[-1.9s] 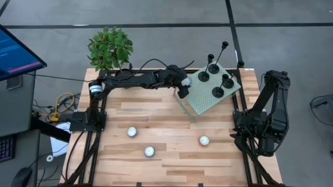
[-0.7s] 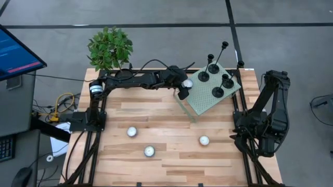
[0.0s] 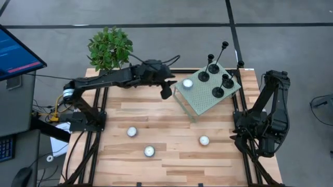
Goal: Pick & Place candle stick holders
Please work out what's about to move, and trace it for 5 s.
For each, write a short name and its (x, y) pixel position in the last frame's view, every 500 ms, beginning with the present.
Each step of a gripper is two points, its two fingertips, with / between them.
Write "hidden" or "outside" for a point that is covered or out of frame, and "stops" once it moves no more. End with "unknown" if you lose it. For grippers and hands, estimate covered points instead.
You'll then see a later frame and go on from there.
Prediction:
white candle in pale blue holder: (187, 84) (187, 84) (187, 84) (187, 84) (187, 84) (187, 84) (188, 84) (190, 83) (193, 82) stops
left gripper: (177, 82)/(176, 76) (176, 86)/(175, 85) (179, 86)/(178, 85) (180, 86)/(180, 85) (181, 86)/(180, 85) (182, 87)/(181, 86) (183, 87)/(183, 86) (185, 86)/(185, 85) (188, 84)/(188, 83) (176, 87)/(175, 86) (154, 104)/(155, 101)

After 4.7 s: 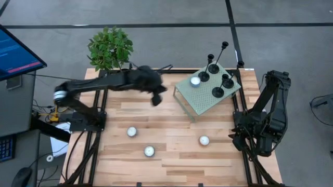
left gripper: (167, 90)/(166, 88) (145, 113)/(147, 109) (128, 132)/(133, 126) (129, 133)/(135, 128) (128, 130)/(134, 126) (126, 129)/(133, 125) (127, 130)/(135, 127) (127, 132)/(135, 128) (127, 134)/(135, 129) stops

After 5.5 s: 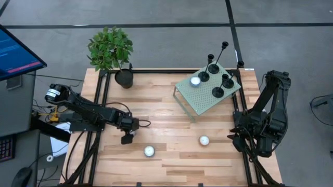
white candle in mauve holder: (132, 132) (138, 128) (152, 104) (168, 93) (186, 95) (195, 96) (182, 80) (181, 81) (182, 85) stops
left gripper: (129, 136)/(134, 129) (138, 133)/(141, 123) (155, 109)/(152, 99) (173, 98)/(167, 88) (190, 100)/(185, 90) (200, 101)/(193, 91) (187, 83)/(181, 74) (185, 85)/(180, 76) (188, 90)/(181, 80) stops

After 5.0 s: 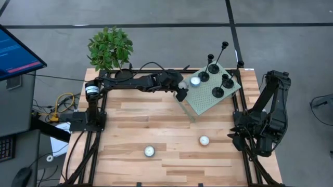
white candle in teal holder: (149, 151) (149, 151) (149, 151) (149, 151) (149, 151) (149, 151) (149, 151) (149, 151) (149, 151) (149, 151) (157, 133)
left gripper: (188, 90)/(182, 80) (189, 91)/(183, 79) (185, 88)/(178, 77) (168, 105)/(163, 94) (149, 126)/(146, 116) (141, 145)/(146, 135) (144, 154)/(151, 145) (145, 155)/(153, 148) (146, 155)/(153, 148) (147, 154)/(153, 148) (156, 138)/(159, 128)
right gripper: (227, 135)/(227, 136) (227, 135)/(227, 136) (227, 136)/(227, 137) (222, 140)/(223, 141) (217, 145)/(218, 147) (216, 149)/(217, 152) (216, 149)/(217, 152) (216, 150)/(217, 153) (218, 154)/(219, 156) stops

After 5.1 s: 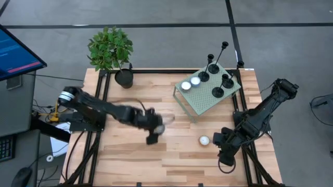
white candle in teal holder: (159, 129) (181, 104) (196, 99) (198, 97) (199, 96) (200, 99) (201, 101) stops
left gripper: (159, 134)/(161, 124) (185, 109)/(179, 99) (200, 104)/(194, 94) (203, 102)/(196, 92) (204, 101)/(197, 91) (205, 104)/(197, 94) (205, 106)/(200, 94) (201, 101)/(196, 89) (196, 101)/(193, 95) (196, 108)/(195, 106) (199, 102)/(199, 101)
right gripper: (217, 154)/(218, 156) (217, 154)/(217, 156) (216, 153)/(216, 155) (214, 153)/(214, 155) (213, 153)/(213, 155) (212, 154)/(213, 155) (211, 154)/(212, 156) (210, 153)/(211, 155) stops

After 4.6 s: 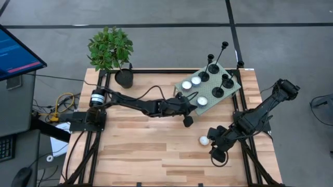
left gripper: (197, 107)/(197, 106) (200, 101)/(199, 100) (185, 93)/(185, 92) (171, 85)/(170, 84) (164, 82)/(163, 81) (161, 82)/(161, 81) (159, 82)/(159, 81) stops
right gripper: (209, 152)/(209, 153) (209, 152)/(209, 153) (209, 137)/(210, 138) (209, 121)/(210, 123) (206, 116)/(207, 117) (201, 116)/(202, 117) (197, 116)/(198, 118) (193, 116)/(194, 118) (191, 112)/(193, 113) (193, 114)/(194, 116) (193, 116)/(195, 118)

